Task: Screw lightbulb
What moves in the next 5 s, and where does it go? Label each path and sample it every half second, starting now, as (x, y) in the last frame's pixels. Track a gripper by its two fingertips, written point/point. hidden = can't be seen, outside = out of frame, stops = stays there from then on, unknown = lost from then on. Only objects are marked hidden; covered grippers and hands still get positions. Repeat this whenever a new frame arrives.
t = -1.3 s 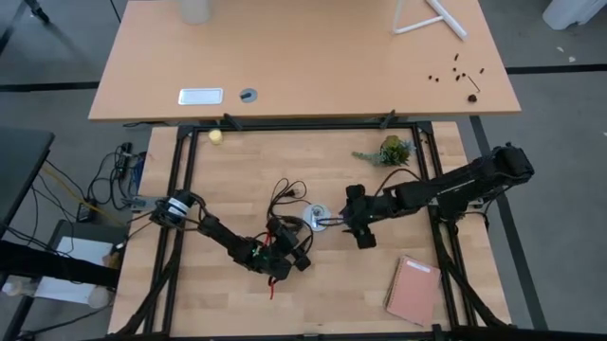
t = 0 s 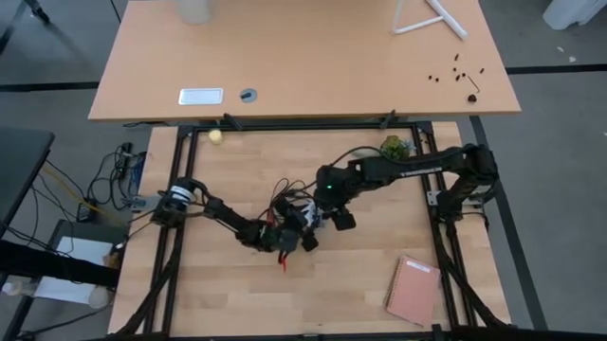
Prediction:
white lightbulb: (321, 207) (322, 207) (322, 208) (323, 209) hidden hidden hidden hidden hidden (331, 214) (330, 215)
robot's left gripper: (311, 205)/(321, 218) (317, 207)/(324, 218) (324, 205)/(329, 216) stops
robot's right gripper: (326, 218)/(321, 202) (324, 215)/(319, 200) (329, 220)/(325, 204) (331, 219)/(328, 203) (325, 219)/(321, 203) (327, 216)/(323, 200) (323, 219)/(319, 203) (323, 221)/(319, 206) (322, 217)/(321, 202) (317, 212)/(324, 199) (316, 210)/(324, 198)

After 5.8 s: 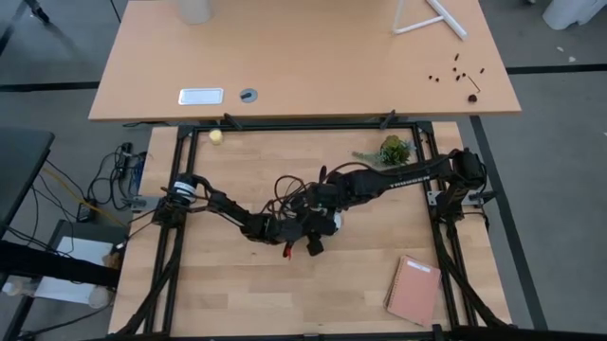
white lightbulb: (331, 217) (334, 216) (334, 213) (362, 229) (376, 238) (379, 240) stops
robot's left gripper: (327, 209)/(332, 219) (326, 207)/(331, 218) (326, 205)/(332, 215) (324, 206)/(329, 216) (323, 207)/(329, 218) (323, 206)/(331, 223) (315, 207)/(325, 223) (314, 213)/(326, 231) (316, 216)/(328, 234) stops
robot's right gripper: (316, 222)/(323, 201) (314, 220)/(320, 199) (312, 205)/(319, 183) (325, 208)/(332, 185) (356, 230)/(363, 209) (376, 239)/(380, 217) (376, 241)/(381, 220) (374, 248)/(380, 227) (373, 245)/(381, 227) (372, 247)/(379, 230) (370, 249)/(375, 234)

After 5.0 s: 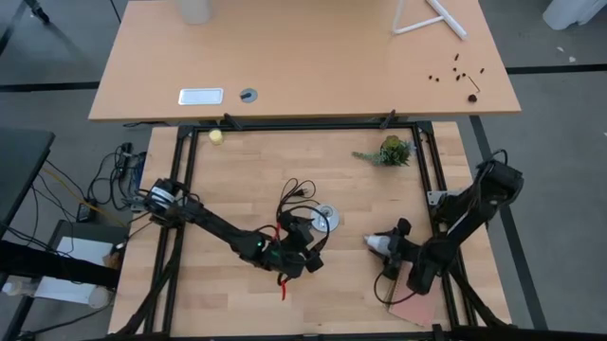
white lightbulb: (380, 243) (365, 239) (344, 224) (328, 211) (327, 206) (327, 206) (327, 206) (330, 209) (333, 219) (333, 225) (331, 228)
round chrome lamp base with cord: (324, 218) (324, 218) (324, 218) (324, 218) (324, 218) (324, 216) (324, 215) (327, 220) (330, 231) (333, 237) (332, 241)
robot's left gripper: (315, 220)/(326, 237) (314, 230)/(324, 244) (314, 225)/(322, 238) (315, 214)/(324, 227) (317, 205)/(327, 222) (321, 202)/(330, 217) (324, 204)/(330, 214) (328, 210)/(332, 220) (334, 222)/(335, 233) (336, 228)/(335, 239) (335, 230)/(334, 241)
robot's right gripper: (370, 249)/(375, 234) (358, 251)/(359, 235) (339, 233)/(338, 216) (330, 222)/(326, 206) (328, 215)/(323, 200) (331, 215)/(326, 201) (330, 215)/(325, 200) (334, 216)/(328, 201) (339, 233)/(330, 220) (339, 237)/(329, 224) (338, 240)/(329, 227)

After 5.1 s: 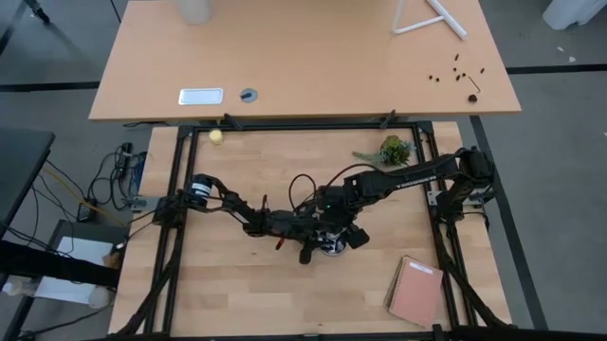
white lightbulb: (331, 229) hidden hidden hidden (321, 201) (320, 205) (322, 210) (323, 215) (325, 216) (322, 218) (320, 218)
round chrome lamp base with cord: (332, 242) (330, 235) (328, 229) (327, 226) (327, 225) (327, 226) (327, 229) (327, 231) (327, 237) stops
robot's left gripper: (335, 231)/(334, 241) (334, 223)/(336, 233) (332, 218)/(335, 228) (331, 216)/(334, 225) (332, 215)/(335, 225) (331, 215)/(334, 225) (329, 220)/(332, 232) (329, 225)/(330, 241) (328, 230)/(329, 246) (325, 232)/(325, 249) (319, 231)/(319, 249)
robot's right gripper: (337, 240)/(328, 227) (329, 235)/(326, 219) (328, 230)/(331, 215) (326, 226)/(333, 212) (322, 230)/(330, 210) (323, 226)/(331, 205) (324, 208)/(332, 187) (326, 210)/(334, 190) (322, 215)/(326, 193) (323, 226)/(323, 204) (323, 229)/(320, 207)

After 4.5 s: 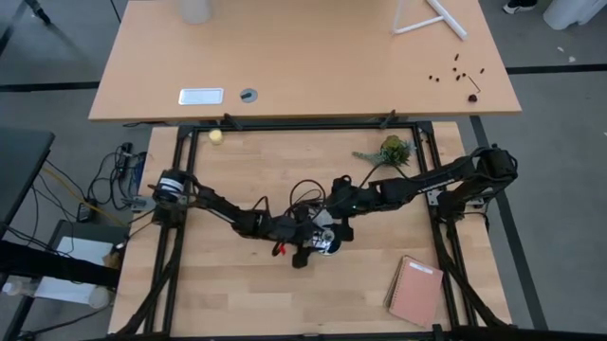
white lightbulb: (322, 218) (320, 218) (321, 219) (321, 220) (322, 219) (322, 217) (323, 208) (332, 207) (340, 209) (344, 214) (347, 218)
robot's left gripper: (325, 232)/(325, 249) (319, 231)/(319, 249) (311, 217)/(315, 234) (314, 213)/(316, 230) (315, 212)/(316, 225) (316, 213)/(316, 223) (317, 205)/(319, 213) (326, 203)/(327, 212) (335, 204)/(336, 213) (338, 212)/(339, 221) (342, 212)/(342, 221)
robot's right gripper: (323, 226)/(323, 204) (323, 229)/(320, 207) (327, 226)/(324, 206) (327, 225)/(325, 205) (326, 225)/(323, 205) (326, 225)/(323, 204) (331, 214)/(330, 193) (342, 218)/(338, 196) (351, 218)/(343, 197) (352, 225)/(344, 202) (350, 229)/(341, 208)

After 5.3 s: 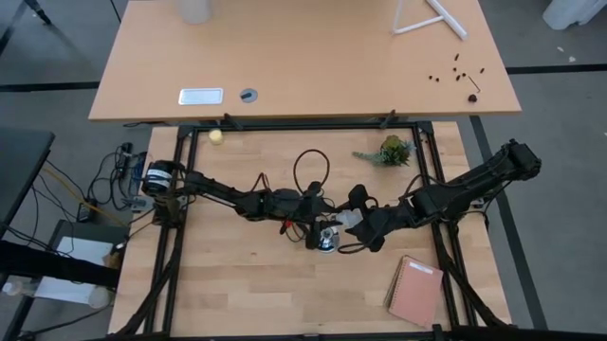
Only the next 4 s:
white lightbulb: (347, 219) (347, 221) (348, 219) (353, 219) (339, 226) (327, 232) (324, 232) stops
robot's left gripper: (342, 212)/(342, 222) (342, 215)/(342, 224) (341, 209)/(342, 218) (326, 214)/(326, 223) (307, 227)/(310, 236) (314, 231)/(317, 239) (318, 228)/(324, 245) (324, 223)/(330, 238) (327, 221)/(332, 233)
robot's right gripper: (345, 230)/(337, 209) (344, 229)/(338, 214) (345, 228)/(339, 213) (348, 227)/(343, 211) (341, 234)/(335, 218) (331, 241)/(324, 225) (329, 239)/(321, 223) (326, 237)/(318, 222) (329, 232)/(322, 217)

